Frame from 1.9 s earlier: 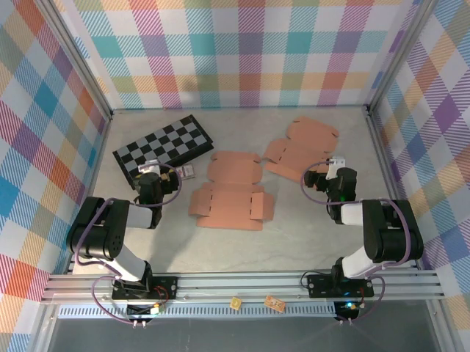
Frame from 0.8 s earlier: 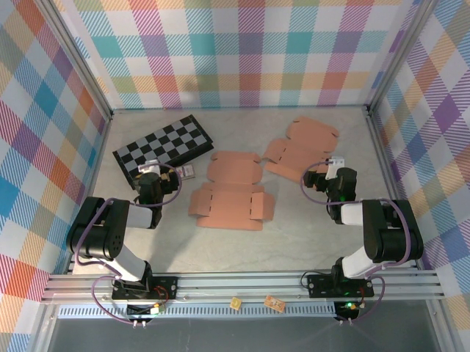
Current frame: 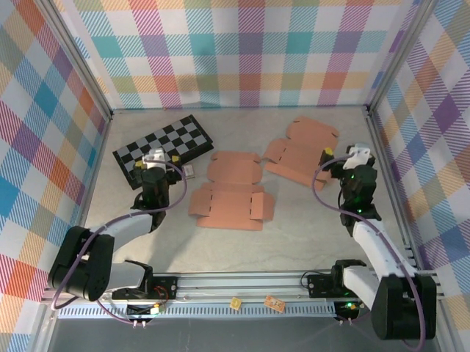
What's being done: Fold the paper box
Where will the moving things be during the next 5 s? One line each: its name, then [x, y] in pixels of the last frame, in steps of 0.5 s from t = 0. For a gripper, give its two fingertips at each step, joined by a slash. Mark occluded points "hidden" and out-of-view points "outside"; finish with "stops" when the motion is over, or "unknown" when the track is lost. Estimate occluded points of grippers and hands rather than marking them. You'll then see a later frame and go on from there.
salmon cardboard box blank: [232, 192] [232, 192] [232, 192] [232, 192] [232, 192] [232, 192] [232, 192] [236, 186] [240, 181] stops
salmon cardboard box blank: [304, 153] [304, 153] [304, 153] [304, 153] [304, 153] [304, 153] [304, 153] [308, 152] [312, 152] stops
robot's left gripper: [145, 162]/[172, 158] [153, 121]/[176, 106] [186, 212]/[197, 203] [191, 229]/[198, 217] [196, 217]/[199, 205] [196, 216]/[199, 205] [197, 216]/[198, 207] [197, 205]/[197, 204] [204, 192]/[204, 192] [207, 193]/[207, 193] [208, 192]/[208, 192]
robot's right gripper: [330, 149]/[359, 152] [366, 111]/[388, 132] [293, 178]/[311, 195] [278, 195]/[292, 211] [274, 201]/[285, 218] [273, 201]/[283, 218] [273, 202]/[283, 219] [272, 202]/[283, 219] [269, 202]/[275, 221] [250, 201]/[254, 215] [242, 199]/[245, 210]

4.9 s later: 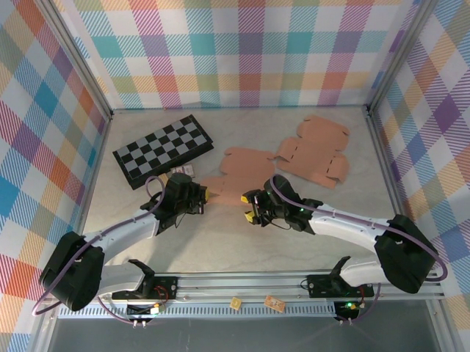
salmon cardboard box blank: [242, 180] [239, 177] [240, 162] [245, 159] [248, 167] [248, 173] [248, 180] [249, 181] [249, 182] [245, 181] [242, 180]
robot's left gripper: [207, 192]/[207, 191] [206, 194]/[206, 194] [189, 188]/[191, 168] [184, 170]/[192, 155] [210, 172]/[217, 162] [185, 178]/[193, 167] [202, 172]/[213, 160] [208, 156]/[220, 145] [214, 162]/[225, 151] [220, 160]/[227, 150] [222, 156]/[223, 154]
robot's right gripper: [243, 200]/[246, 212] [242, 197]/[242, 197] [242, 171]/[242, 171] [245, 141]/[245, 141] [254, 153]/[255, 154] [248, 159]/[248, 159] [245, 152]/[245, 152] [246, 152]/[246, 152] [246, 151]/[246, 151] stops

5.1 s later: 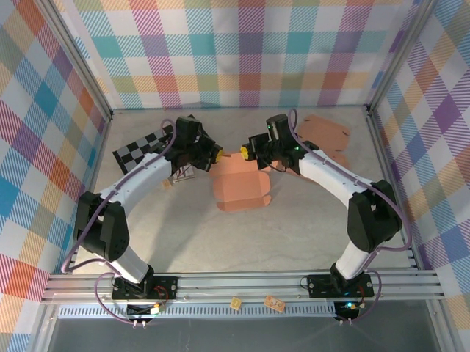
salmon cardboard box blank: [241, 180] [237, 181] [235, 182] [236, 182] [237, 181] [238, 176] [243, 173] [250, 171] [250, 178] stops
robot's left gripper: [222, 154]/[222, 153] [221, 154]/[221, 153] [218, 154]/[218, 153] [218, 154]/[218, 153] [219, 154]/[219, 154] [219, 154]/[219, 154] [193, 148]/[195, 139] [199, 158]/[200, 156] [219, 175]/[220, 173] [220, 179]/[221, 176] [221, 179]/[223, 174]
robot's right gripper: [242, 151]/[242, 152] [238, 146]/[239, 158] [240, 147]/[240, 155] [238, 147]/[238, 151] [237, 145]/[237, 151] [238, 151]/[238, 151] [246, 143]/[246, 143] [260, 143]/[260, 144] [257, 152]/[257, 152] [258, 150]/[258, 150] [258, 148]/[258, 148]

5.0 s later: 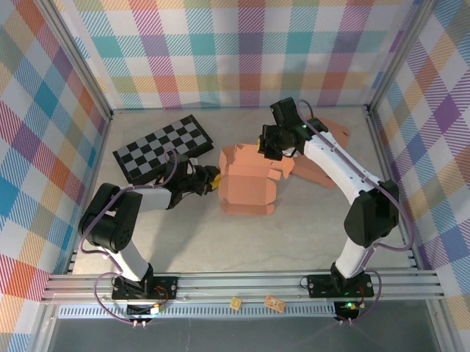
robot's left gripper: [222, 179]/[223, 174] [222, 182]/[225, 174] [220, 188]/[224, 180] [219, 188]/[223, 179] [222, 189]/[226, 181] [220, 192]/[225, 184] [213, 190]/[220, 181] [188, 186]/[196, 177] [189, 196]/[196, 190] [200, 203]/[209, 199] [205, 206]/[213, 204]
robot's right gripper: [258, 148]/[258, 148] [259, 146]/[259, 146] [260, 149]/[260, 149] [260, 150]/[260, 150] [260, 149]/[260, 149] [259, 149]/[259, 150] [256, 147]/[256, 147] [236, 155]/[236, 155] [229, 161]/[229, 161] [232, 168]/[232, 168] [234, 168]/[234, 169]

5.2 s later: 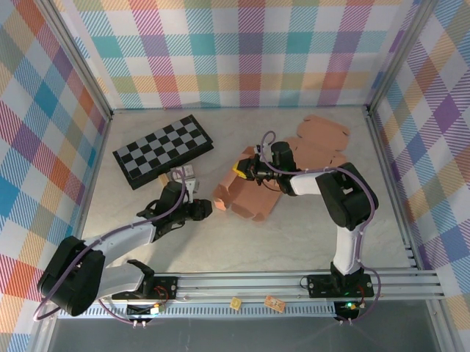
salmon cardboard box blank: [250, 184] [250, 183] [252, 180] [252, 176] [251, 175] [249, 172] [248, 169] [248, 168] [247, 167] [246, 169] [245, 172]
robot's left gripper: [204, 206]/[211, 206] [212, 200]/[217, 202] [222, 194]/[228, 196] [221, 186]/[228, 187] [219, 182]/[227, 182] [219, 177]/[226, 178] [218, 173]/[224, 173] [220, 170]/[223, 169] [220, 168]/[220, 168] [217, 170]/[222, 169] [218, 170]/[218, 170]
robot's right gripper: [234, 168]/[234, 168] [233, 167]/[233, 167] [233, 165]/[233, 165] [234, 160]/[234, 161] [231, 158]/[231, 158] [231, 155]/[231, 155] [232, 152]/[232, 153] stops

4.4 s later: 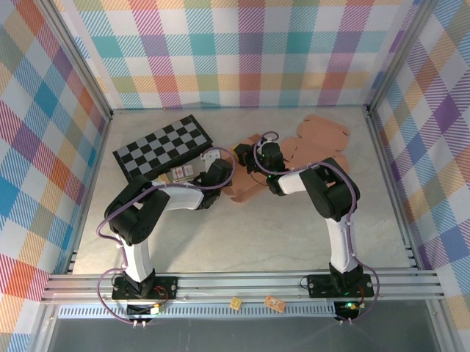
salmon cardboard box blank: [246, 168] [245, 171] [244, 175] stops
robot's left gripper: [217, 169]/[221, 169] [217, 171]/[219, 170] [217, 170]/[217, 170] [219, 160]/[219, 160] [213, 167]/[213, 167] [213, 171]/[213, 171] stops
robot's right gripper: [232, 149]/[232, 150] [232, 150]/[232, 150] [231, 151]/[233, 159] [246, 119]/[255, 139] [265, 127]/[279, 143] [262, 135]/[278, 149] [250, 133]/[266, 145] [246, 137]/[260, 148] [247, 142]/[252, 146] [252, 142]/[264, 150] [259, 165]/[268, 172]

